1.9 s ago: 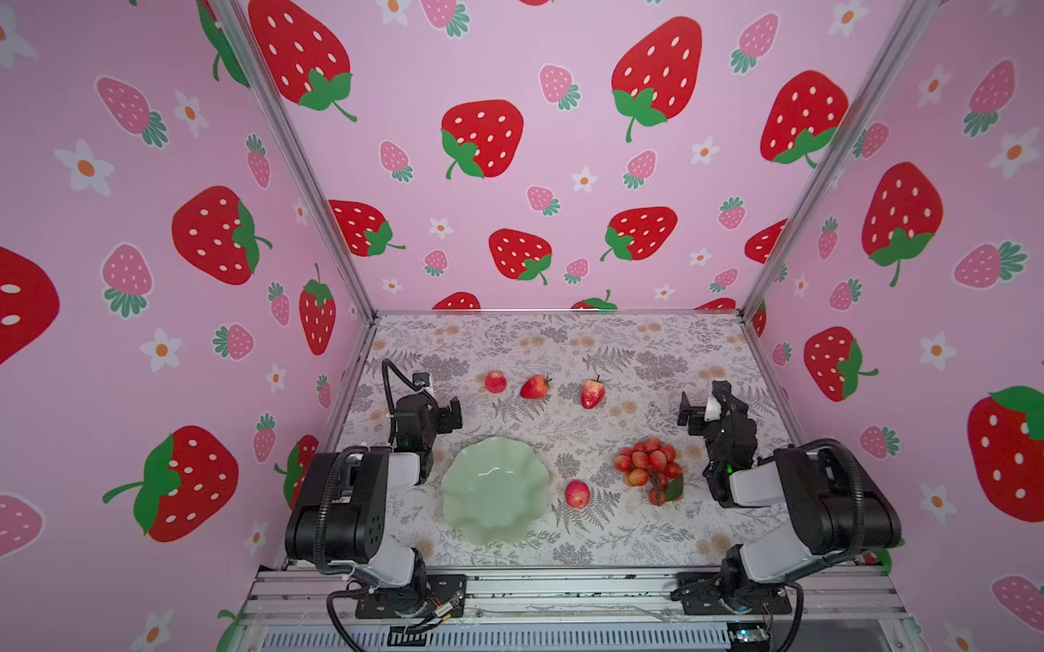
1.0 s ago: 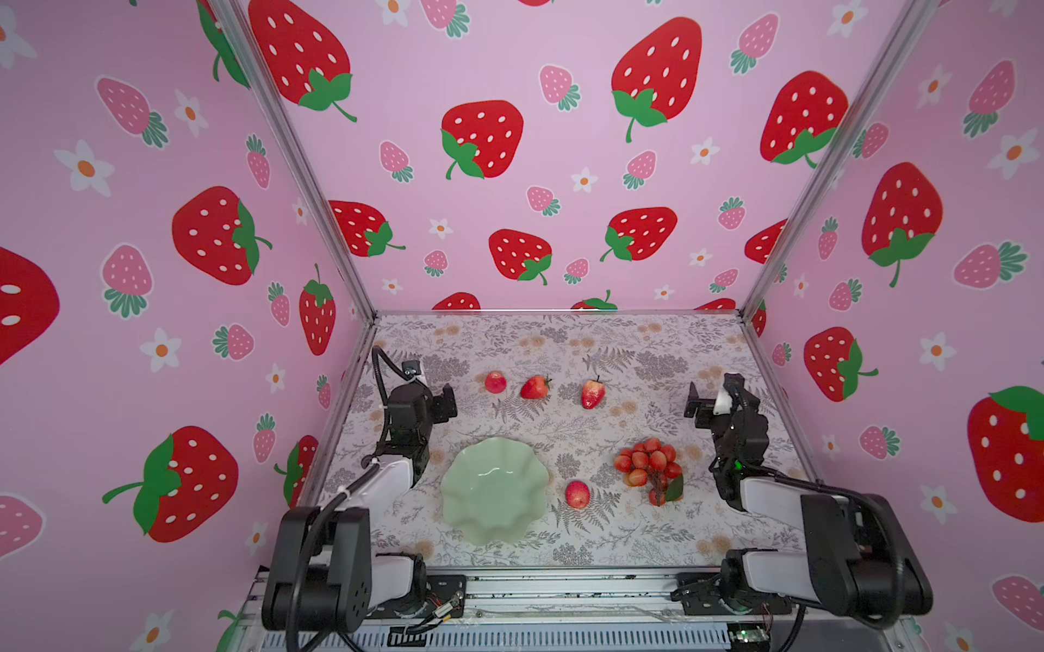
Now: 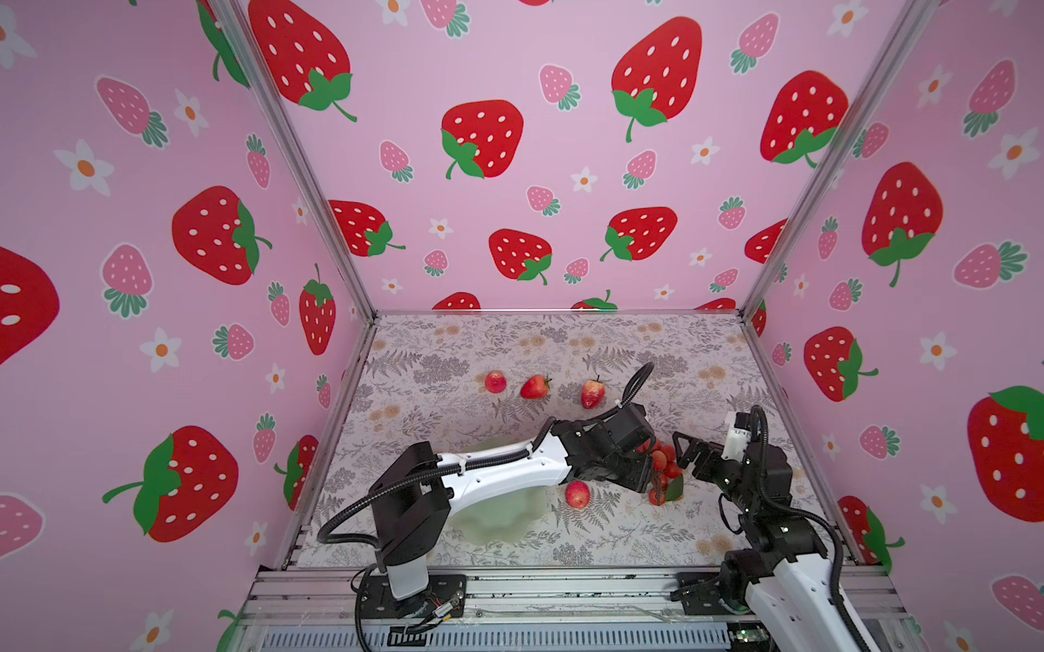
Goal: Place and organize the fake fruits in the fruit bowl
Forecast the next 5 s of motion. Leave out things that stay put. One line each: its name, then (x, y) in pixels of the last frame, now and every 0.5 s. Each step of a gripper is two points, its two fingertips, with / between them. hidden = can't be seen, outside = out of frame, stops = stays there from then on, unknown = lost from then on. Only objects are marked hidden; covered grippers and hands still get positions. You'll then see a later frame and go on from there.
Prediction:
red lychee bunch with leaves: (649, 469) (649, 469) (652, 471) (661, 474) (643, 434) (537, 411) (486, 486) (496, 487) stops
robot's left gripper: (626, 467)/(652, 477) (652, 488)/(671, 493) (654, 497)/(670, 500) (660, 495)/(663, 495) (639, 451)/(642, 451) (535, 441)/(538, 441) (486, 503)/(489, 502) (485, 504)/(502, 502) (497, 446)/(529, 451) (525, 372)/(548, 388) (532, 371)/(550, 391)
robot's right gripper: (674, 432)/(706, 442) (674, 441)/(702, 451) (672, 445)/(700, 455) (671, 446)/(699, 456) (662, 436)/(689, 439) (601, 454)/(615, 431) (578, 468)/(588, 438) (580, 465)/(593, 435) (584, 442)/(606, 424) (596, 427)/(617, 413) (599, 435)/(619, 418)

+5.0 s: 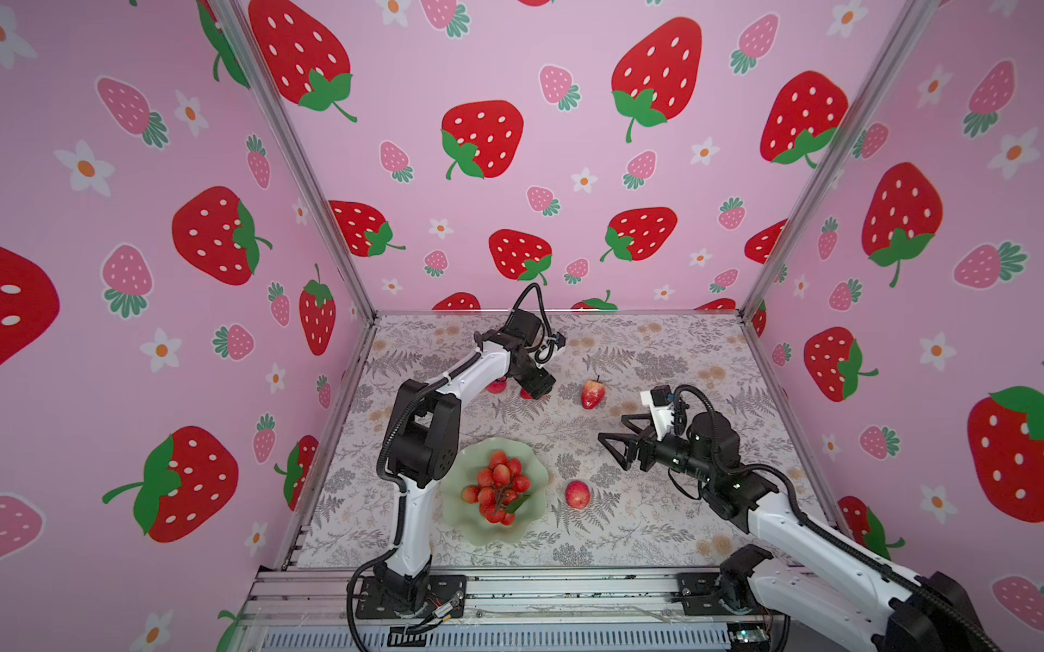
red strawberry: (535, 388) (535, 388) (535, 391) (533, 385) hidden hidden (468, 484) (467, 489) (465, 487) (465, 486) hidden
robot's left gripper: (532, 371)/(550, 391) (531, 377)/(546, 397) (537, 384)/(548, 400) (537, 376)/(548, 391) (498, 407)/(518, 417) (456, 461)/(480, 461) (451, 467)/(475, 464) (449, 467)/(479, 464) (496, 422)/(527, 426) (586, 386)/(612, 396) (585, 384)/(610, 393)
robot's right gripper: (599, 435)/(619, 418) (594, 441)/(612, 424) (592, 439)/(610, 423) (592, 439)/(610, 423) (579, 463)/(588, 437) (565, 466)/(571, 438) (566, 468)/(572, 440) (565, 468)/(572, 440) (581, 439)/(596, 419) (622, 429)/(643, 423) (622, 438)/(642, 430)

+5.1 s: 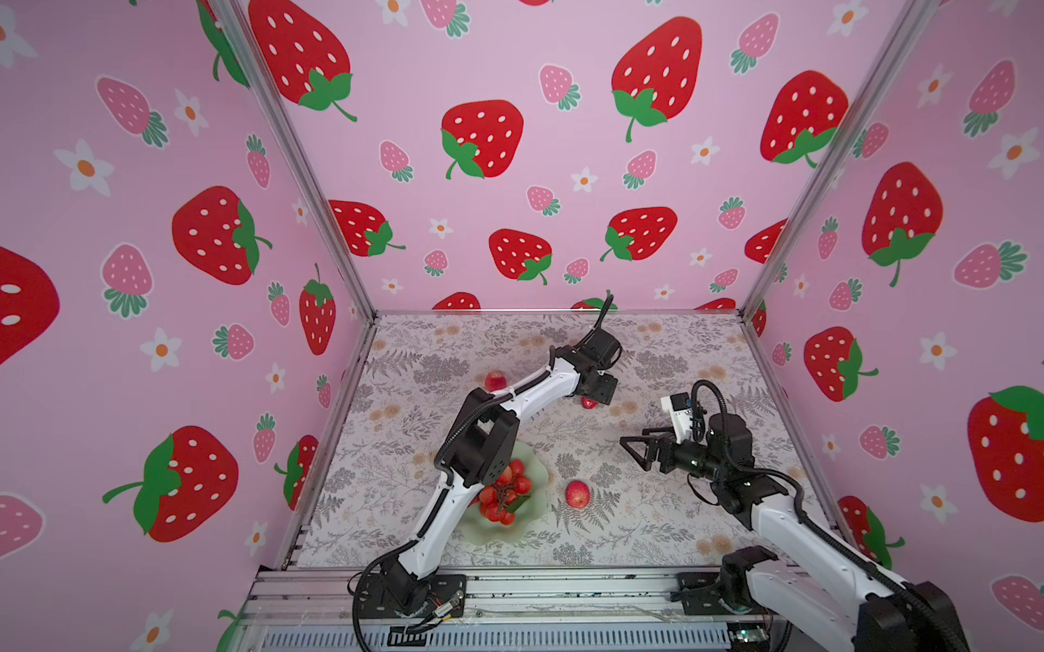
red-yellow apple with stem: (592, 393) (590, 394) hidden hidden hidden (481, 466) stops
robot's left gripper: (585, 386)/(610, 395) (585, 392)/(607, 400) (580, 378)/(601, 384) (510, 420)/(533, 427) (480, 442)/(502, 448) (471, 460)/(495, 463) (465, 453)/(495, 456) (481, 392)/(510, 395) (485, 376)/(512, 377) stops
robot's right gripper: (622, 439)/(641, 431) (619, 436)/(639, 428) (617, 436)/(636, 428) (584, 451)/(596, 431) (577, 449)/(590, 428) (578, 449)/(592, 428) (578, 449)/(592, 429) (573, 445)/(588, 429) stops

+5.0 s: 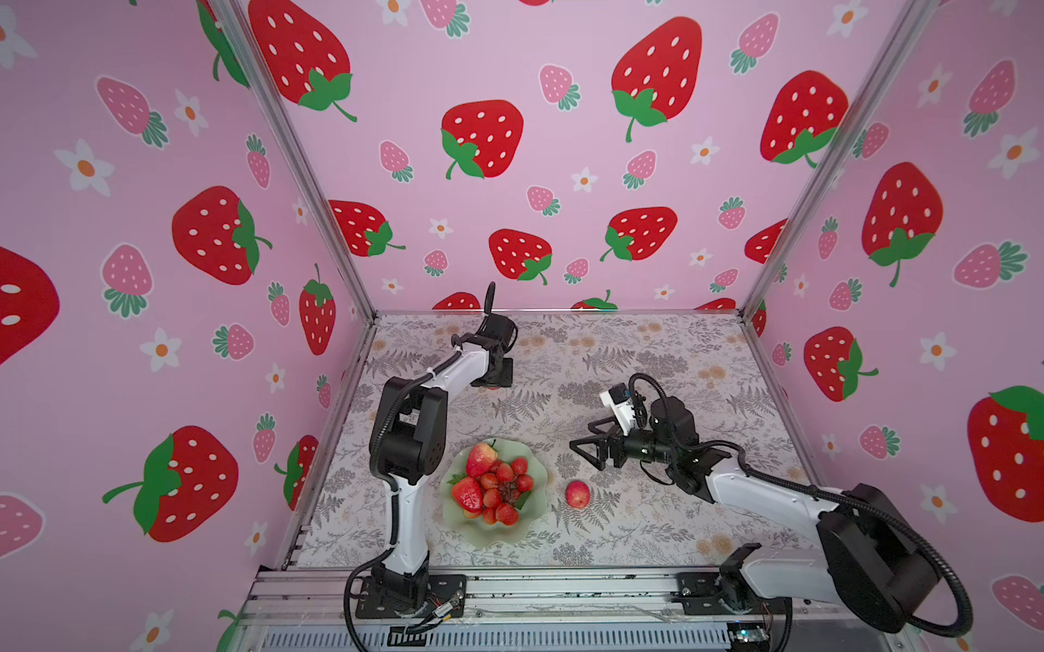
pink-red peach: (491, 378) hidden hidden hidden hidden hidden (506, 453) stops
pink-red peach: (576, 492) (576, 492) (576, 492) (576, 492) (576, 492) (576, 492) (576, 492) (578, 489) (577, 478) (547, 475) (530, 478)
robot's left gripper: (486, 380)/(505, 380) (497, 421)/(518, 424) (502, 450)/(522, 456) (495, 452)/(519, 459) (496, 438)/(525, 448) (514, 476)/(549, 508) (516, 479)/(549, 514) (512, 478)/(546, 513) (492, 467)/(529, 498) (465, 464)/(508, 488) (464, 465)/(507, 488)
robot's right gripper: (571, 443)/(587, 426) (581, 459)/(596, 441) (580, 458)/(595, 439) (580, 459)/(594, 440) (582, 463)/(599, 445) (569, 494)/(590, 471) (558, 496)/(579, 476) (565, 491)/(579, 480) (564, 480)/(577, 469) (534, 484)/(540, 469) (520, 488)/(525, 472)

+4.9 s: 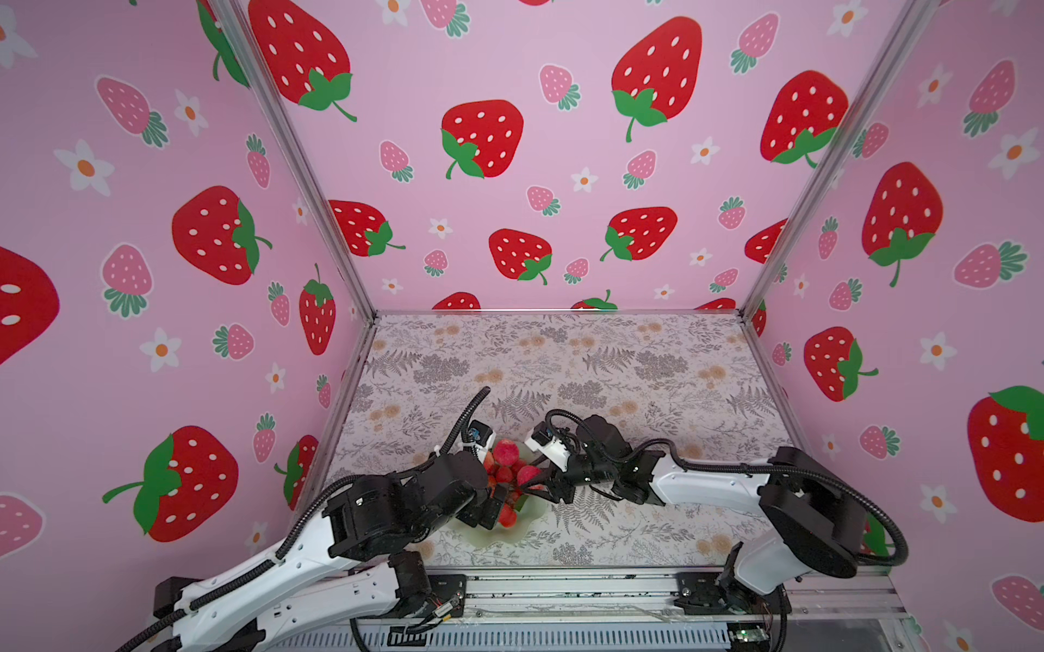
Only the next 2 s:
robot's left gripper: (463, 465)/(506, 488) (466, 465)/(509, 488) (465, 463)/(508, 486) (436, 423)/(479, 421) (408, 431)/(448, 427)
robot's right gripper: (520, 486)/(525, 471) (517, 486)/(525, 467) (515, 483)/(528, 456) (621, 379)/(653, 371) (687, 399)/(729, 406)

